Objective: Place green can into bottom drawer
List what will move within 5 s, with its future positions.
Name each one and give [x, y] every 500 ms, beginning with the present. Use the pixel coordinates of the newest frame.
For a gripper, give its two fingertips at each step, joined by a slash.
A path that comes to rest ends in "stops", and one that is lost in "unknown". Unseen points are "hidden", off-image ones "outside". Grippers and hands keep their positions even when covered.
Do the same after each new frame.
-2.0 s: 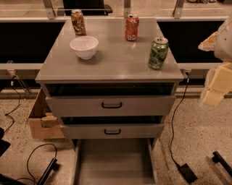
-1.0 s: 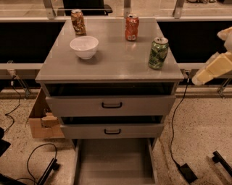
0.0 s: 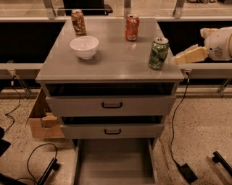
green can: [158, 53] [158, 53] [158, 53] [158, 53] [157, 51] [161, 52] [166, 56] [155, 73] [140, 90] [138, 95] [134, 110]
robot gripper: [172, 61]/[201, 31] [162, 60]/[187, 34] [154, 61]/[179, 38] [151, 54]/[166, 38] [149, 48]/[161, 35] [153, 48]/[164, 35] [156, 52]/[168, 37] [144, 71]/[157, 54] [130, 89]/[144, 74] [128, 93]/[142, 79] [125, 109]/[138, 95]

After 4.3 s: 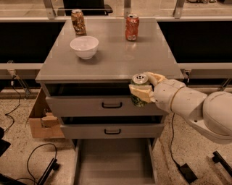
green can: [140, 90] [135, 105] [133, 121] [132, 138] [131, 145] [128, 149] [121, 153] [119, 156] [119, 156] [117, 157] [112, 159]
robot gripper: [129, 88]/[144, 74] [126, 104]/[139, 90] [125, 122]/[137, 107] [126, 141]/[135, 124] [126, 148]/[133, 132] [123, 151]/[129, 135] [117, 157]/[123, 141] [115, 160]/[120, 145] [115, 160]/[118, 146] [114, 161]/[116, 148] [109, 163]/[111, 150]

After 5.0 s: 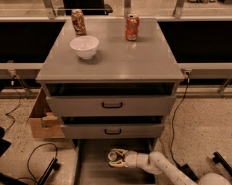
green can: [112, 159] [107, 159] [104, 160] stops
robot gripper: [109, 163]/[111, 150] [103, 163]/[105, 151] [100, 164]/[102, 151] [99, 164]/[102, 151] [99, 164]/[101, 152] [100, 169]/[103, 149] [101, 174]/[105, 147] [105, 178]/[111, 146] [117, 181]/[125, 149] [126, 181]/[137, 149] [128, 179]/[141, 147]

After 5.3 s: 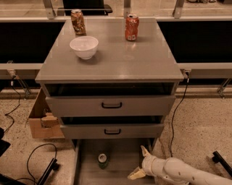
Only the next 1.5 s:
robot gripper: [128, 177]/[141, 146] [135, 176]/[145, 143] [143, 171]/[151, 135] [151, 164]/[158, 125]

